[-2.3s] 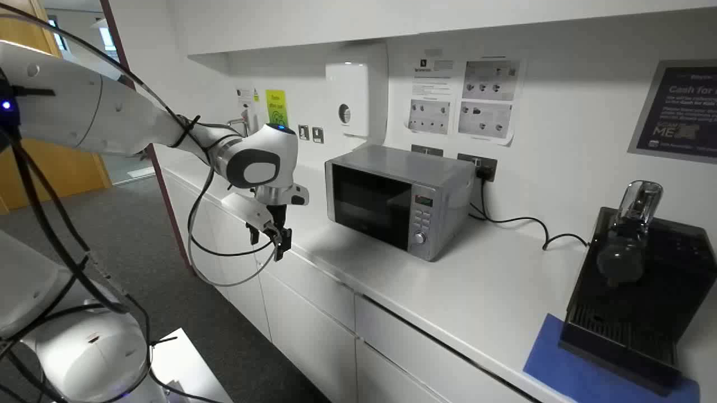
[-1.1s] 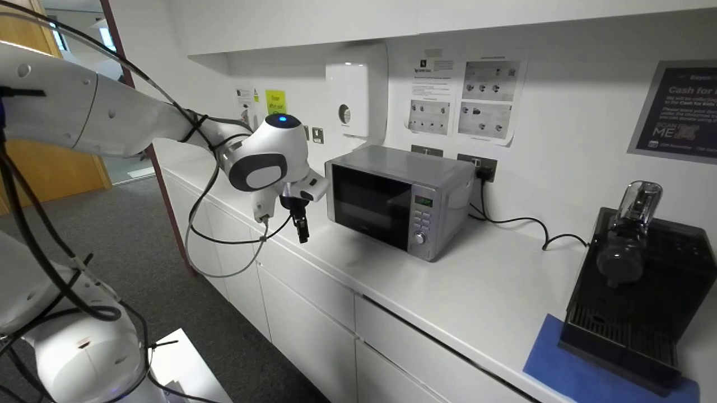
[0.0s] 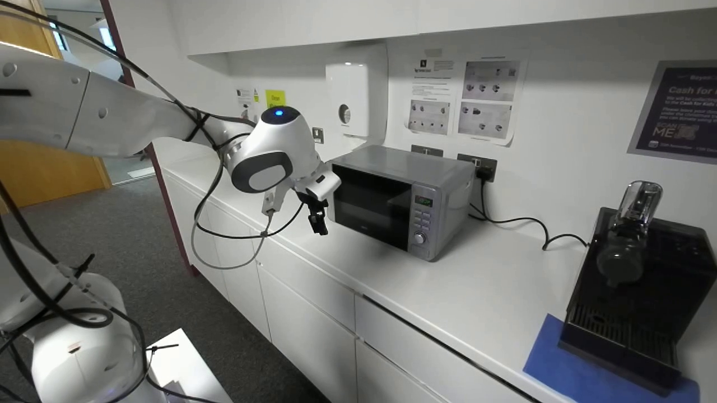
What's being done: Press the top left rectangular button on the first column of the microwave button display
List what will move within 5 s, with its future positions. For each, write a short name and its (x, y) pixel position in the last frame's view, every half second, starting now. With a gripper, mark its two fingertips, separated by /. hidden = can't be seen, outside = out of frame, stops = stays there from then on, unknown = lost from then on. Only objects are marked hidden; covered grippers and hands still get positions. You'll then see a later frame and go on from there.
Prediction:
black two-finger gripper: (322, 235)/(326, 233) (358, 227)/(362, 225) (394, 207)/(395, 203) (389, 174)/(391, 167) (388, 173)/(389, 160) (386, 181)/(388, 153) (387, 176)/(389, 154) (392, 170)/(393, 162) (393, 170)/(394, 165) (392, 178)/(393, 174) (393, 197)/(394, 193)

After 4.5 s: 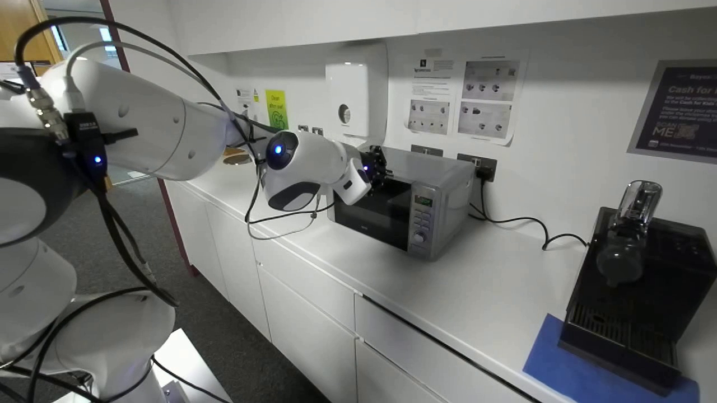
black two-finger gripper: (392, 177)/(393, 172) (393, 196)/(394, 191) (399, 204)/(400, 199) (405, 211)/(406, 207) (414, 216)/(415, 211) (422, 216)/(423, 212) (423, 215)/(425, 211) (421, 214)/(423, 209) (409, 213)/(411, 209) (397, 214)/(398, 210) (379, 239)/(381, 235)

